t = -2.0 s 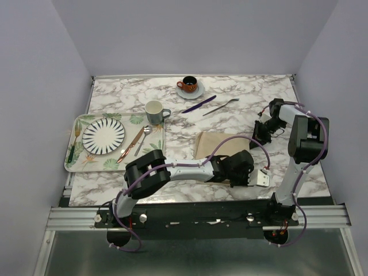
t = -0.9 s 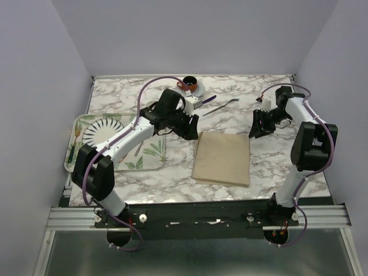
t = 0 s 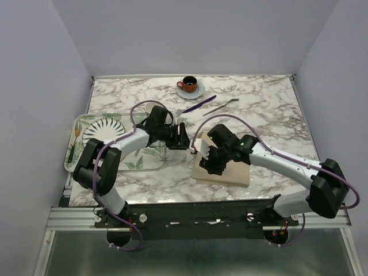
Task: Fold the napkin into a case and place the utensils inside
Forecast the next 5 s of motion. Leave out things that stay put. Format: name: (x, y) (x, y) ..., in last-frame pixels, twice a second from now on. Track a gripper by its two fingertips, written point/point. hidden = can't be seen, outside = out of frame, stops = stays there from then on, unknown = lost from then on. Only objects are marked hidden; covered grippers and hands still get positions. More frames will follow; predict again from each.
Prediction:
robot's left gripper: (186, 149)/(193, 147) (184, 145)/(191, 143) (183, 143)/(191, 140) (193, 140)/(199, 137) (200, 143)/(207, 139) (202, 142)/(208, 138) (205, 138)/(205, 138) (200, 137)/(203, 135) (191, 132)/(198, 133) (191, 128)/(200, 129) (193, 134)/(201, 134)
robot's right gripper: (209, 173)/(210, 163) (197, 184)/(197, 174) (198, 177)/(198, 177) (203, 177)/(203, 177) (204, 177)/(204, 177) (205, 179)/(205, 179) (205, 182)/(205, 182) (202, 185)/(201, 176) (219, 156)/(223, 144) (243, 134)/(250, 131) (244, 134)/(251, 134)

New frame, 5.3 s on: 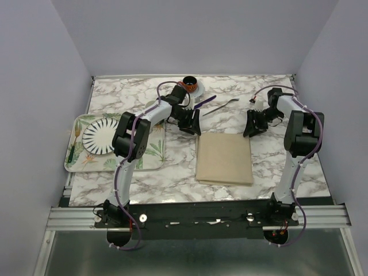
robot's left gripper: (194, 134)/(200, 134) (193, 139)/(198, 139) (192, 139)/(195, 139) (189, 138)/(195, 137) (188, 137)/(195, 137) (185, 139)/(192, 140) (187, 137)/(193, 138) (184, 135)/(191, 135) stops
robot's right gripper: (243, 136)/(249, 136) (243, 135)/(243, 135) (240, 134)/(240, 134) (236, 138)/(236, 138) (239, 132)/(239, 132) (240, 130)/(248, 128) (237, 136)/(244, 136) (235, 138)/(235, 138) (230, 145)/(230, 145) (229, 144)/(233, 142) (236, 141)/(245, 141)

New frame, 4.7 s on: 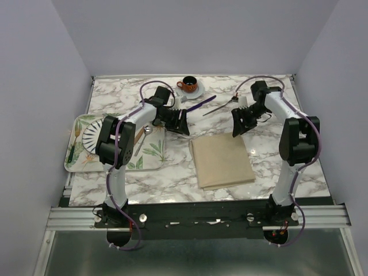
beige cloth napkin: (222, 161) (219, 159) (216, 158) (215, 158) (214, 158) (213, 159) (213, 159) (213, 159) (213, 159) (213, 158) (214, 153)
robot's left gripper: (182, 133)/(189, 134) (182, 133)/(189, 134) (183, 134)/(187, 135) (195, 143)/(196, 144) (190, 152)/(190, 153) (186, 153)/(190, 158) (188, 161)/(190, 169) (202, 176)/(198, 189) (211, 185)/(206, 195) (209, 189)/(209, 189) (216, 172)/(216, 172)
robot's right gripper: (233, 136)/(240, 134) (235, 143)/(241, 144) (221, 135)/(224, 135) (242, 146)/(245, 146) (246, 155)/(248, 155) (245, 151)/(251, 150) (243, 153)/(249, 152) (242, 156)/(248, 156) (241, 157)/(247, 157) (240, 158)/(247, 158) (241, 153)/(249, 152)

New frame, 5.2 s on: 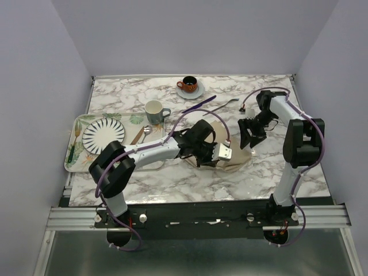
beige cloth napkin: (215, 150) (215, 146) (215, 144) (217, 140) (216, 141) (216, 144) (217, 147) (217, 150) (217, 150) (217, 153) (216, 157)
robot's left gripper: (216, 167)/(216, 167) (216, 154)/(216, 154) (217, 142)/(217, 142) (220, 128)/(220, 128) (219, 128)/(219, 128) (214, 150)/(214, 150) (219, 166)/(219, 166) (214, 156)/(215, 159) (207, 159)/(208, 160) (216, 176)/(217, 177) (203, 156)/(205, 157)
robot's right gripper: (241, 148)/(250, 148) (242, 146)/(252, 146) (243, 146)/(252, 146) (245, 145)/(254, 146) (245, 145)/(254, 146) (246, 146)/(255, 146) (248, 154)/(256, 154) (247, 151)/(256, 153) (245, 150)/(252, 153) (246, 146)/(252, 148) (248, 141)/(254, 142)

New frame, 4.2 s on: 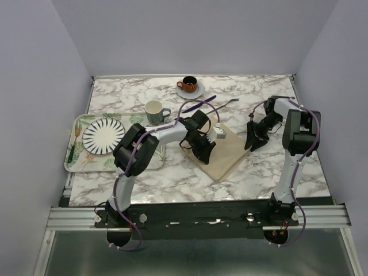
beige cloth napkin: (217, 150) (217, 154) (216, 159) (216, 161) (214, 160) (213, 159) (211, 159) stops
robot's left gripper: (208, 163)/(209, 163) (215, 173)/(216, 174) (202, 158)/(203, 159) (200, 159)/(201, 160) (198, 158)/(199, 159) (197, 154)/(198, 154) (197, 152)/(198, 152) (189, 145)/(191, 144) (192, 110)/(195, 117) (199, 123)/(200, 128) (199, 122)/(201, 126)
robot's right gripper: (245, 149)/(251, 151) (248, 143)/(255, 144) (246, 143)/(252, 144) (243, 146)/(247, 148) (243, 146)/(243, 146) (233, 149)/(233, 149) (230, 166)/(230, 166) (230, 161)/(230, 161) (232, 158)/(232, 158) stops

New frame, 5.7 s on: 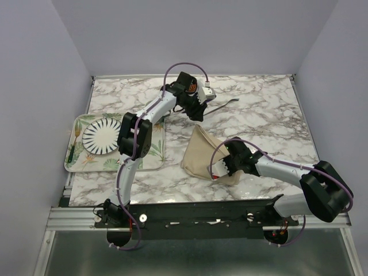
beige cloth napkin: (209, 158) (209, 158) (209, 158) (209, 158) (210, 159) (211, 160) (212, 162) (213, 164) (212, 166) stops
robot's left gripper: (201, 116)/(203, 121) (198, 123)/(200, 127) (198, 125)/(199, 127) (199, 127)/(199, 127) (197, 127)/(197, 127) (190, 141)/(190, 141) (192, 144)/(192, 144) (193, 139)/(193, 139) (192, 150)/(192, 150) (191, 151)/(191, 152) (189, 141)/(191, 148)
robot's right gripper: (231, 158)/(231, 158) (231, 157)/(231, 157) (231, 157)/(231, 157) (231, 157)/(231, 157) (232, 156)/(232, 156) (234, 156)/(234, 156) (238, 157)/(238, 157) (236, 155)/(236, 155) (237, 165)/(237, 165) stops

